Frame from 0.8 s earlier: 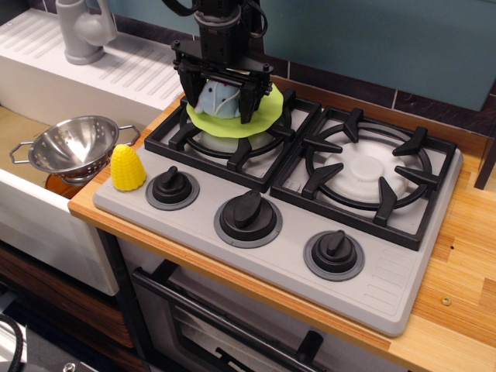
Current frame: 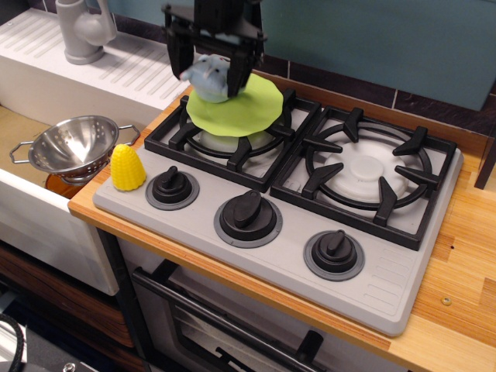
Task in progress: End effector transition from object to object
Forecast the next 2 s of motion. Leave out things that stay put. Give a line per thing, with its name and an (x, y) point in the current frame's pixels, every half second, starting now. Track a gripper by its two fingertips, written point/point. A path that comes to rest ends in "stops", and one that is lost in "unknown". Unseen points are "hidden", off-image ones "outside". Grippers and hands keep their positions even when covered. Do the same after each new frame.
light blue plush toy: (211, 77) (205, 96) (202, 108) stops
black robot gripper: (181, 78)/(233, 97) (138, 65)/(193, 86) (106, 80)/(160, 102) (100, 119)/(153, 142) (101, 135)/(153, 158)

